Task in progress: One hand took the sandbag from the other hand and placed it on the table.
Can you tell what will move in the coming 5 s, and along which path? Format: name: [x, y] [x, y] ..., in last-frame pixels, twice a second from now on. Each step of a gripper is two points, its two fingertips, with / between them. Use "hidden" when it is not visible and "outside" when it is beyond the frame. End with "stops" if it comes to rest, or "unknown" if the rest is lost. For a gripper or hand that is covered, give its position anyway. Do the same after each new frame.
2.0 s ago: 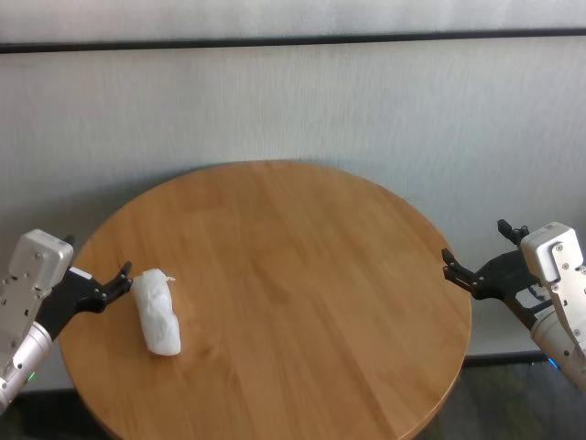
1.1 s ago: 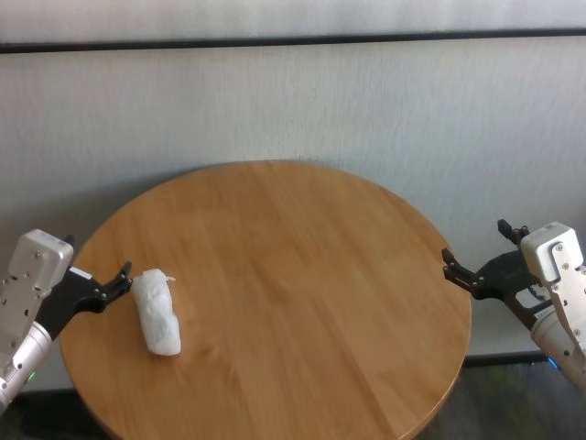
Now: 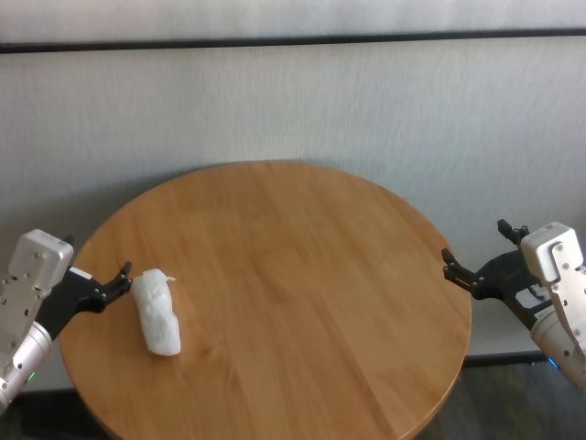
robot's left gripper: [73, 227]/[127, 254] [79, 229]/[132, 256] [103, 242]/[154, 267] [125, 269]/[177, 286] [131, 278]/[186, 289] [130, 283]/[184, 290] [126, 290]/[180, 297] [127, 299]/[181, 304] stops

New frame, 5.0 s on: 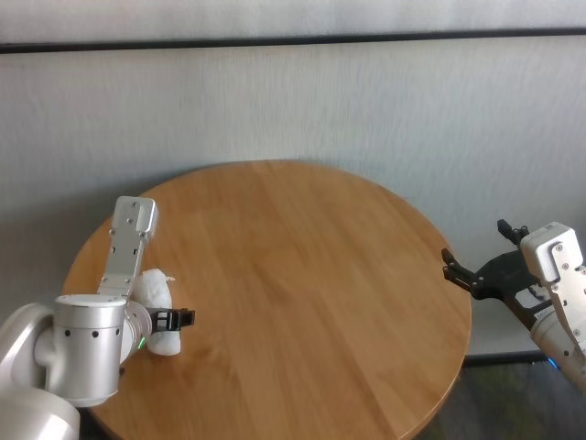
white sandbag: [157, 312] [157, 311] [159, 312] [160, 312] [167, 307] [173, 303] [206, 274] [276, 245] [331, 222] stops
robot's left gripper: [131, 302]/[180, 306] [137, 302]/[175, 305] [140, 303]/[171, 305] [142, 303]/[169, 305] [143, 303]/[168, 305] [151, 297]/[176, 299] [192, 258]/[217, 263] [267, 217]/[291, 227] [310, 214]/[332, 228] [308, 217]/[326, 233] [310, 206]/[329, 222]

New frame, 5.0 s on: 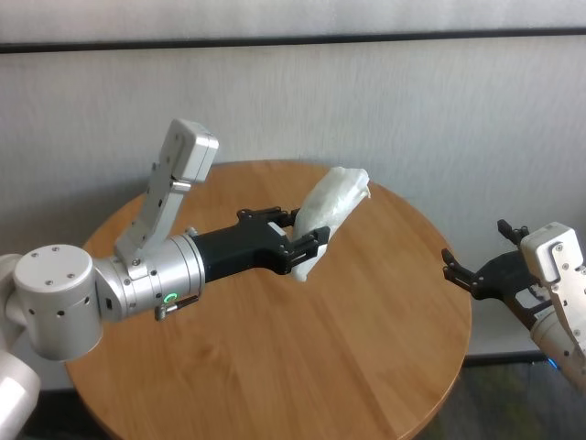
robot's right gripper: [442, 250]/[493, 225] [432, 215]/[485, 194] [419, 194]/[468, 182] [399, 197]/[439, 193] [380, 198]/[413, 200] [373, 198]/[399, 207] [367, 196]/[388, 210] [351, 192]/[371, 208] [334, 192]/[352, 209] [322, 193]/[340, 211] [315, 194]/[333, 212]

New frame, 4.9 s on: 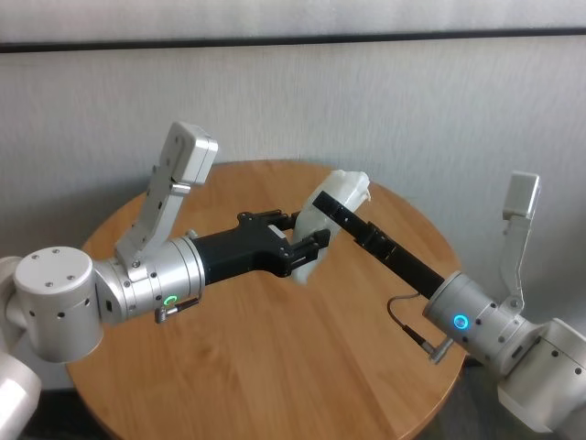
white sandbag: [328, 222] [328, 222] [328, 222] [328, 222] [328, 222] [327, 221] [326, 220] [328, 217] [341, 210] [368, 211] [397, 218]
robot's left gripper: [312, 208]/[330, 223] [312, 208]/[330, 223] [312, 208]/[330, 223] [312, 208]/[330, 223] [312, 208]/[330, 223] [312, 207]/[330, 223] [311, 207]/[331, 223] [308, 204]/[335, 227] [300, 199]/[337, 230] [271, 184]/[315, 210] [227, 166]/[275, 183]
robot's right gripper: [316, 194]/[334, 212] [312, 193]/[331, 210] [313, 193]/[330, 209] [316, 195]/[328, 206] [317, 196]/[328, 206] [318, 195]/[328, 205] [315, 196]/[325, 206] [316, 193]/[325, 204] [331, 185]/[341, 195] [359, 180]/[373, 188] [386, 192]/[404, 195]

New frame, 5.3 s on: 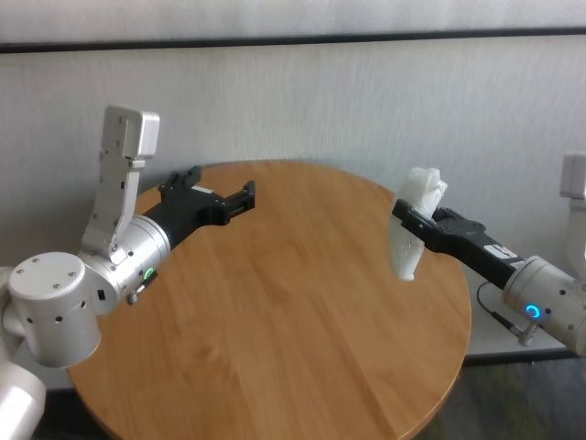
white sandbag: [415, 222] [425, 229] [426, 242] [415, 252] [414, 256] [406, 253] [391, 246] [395, 247] [399, 248] stops
robot's left gripper: [205, 164]/[256, 178] [193, 167]/[245, 180] [194, 167]/[246, 181] [195, 166]/[247, 180] [195, 166]/[247, 180] [196, 166]/[247, 180] [196, 166]/[247, 179] [195, 165]/[247, 179] [186, 162]/[238, 176] [154, 161]/[209, 171] [143, 165]/[198, 173]
robot's right gripper: [393, 203]/[413, 203] [402, 216]/[424, 213] [402, 232]/[424, 227] [393, 245]/[414, 239] [391, 248]/[412, 241] [392, 251]/[414, 244] [387, 251]/[418, 243] [383, 250]/[421, 238] [363, 226]/[402, 209] [323, 200]/[363, 176] [287, 191]/[327, 167]

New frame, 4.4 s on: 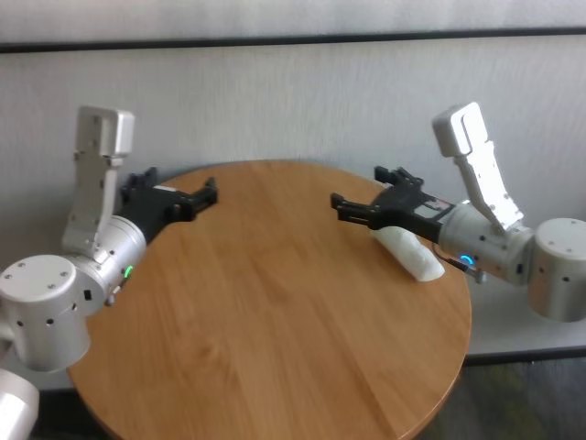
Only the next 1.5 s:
robot's left gripper: [160, 161]/[214, 171] [143, 164]/[198, 172] [148, 168]/[203, 176] [149, 169]/[204, 176]
robot's right gripper: [331, 203]/[371, 181] [293, 192]/[333, 168] [270, 197]/[309, 171] [266, 205]/[305, 178]

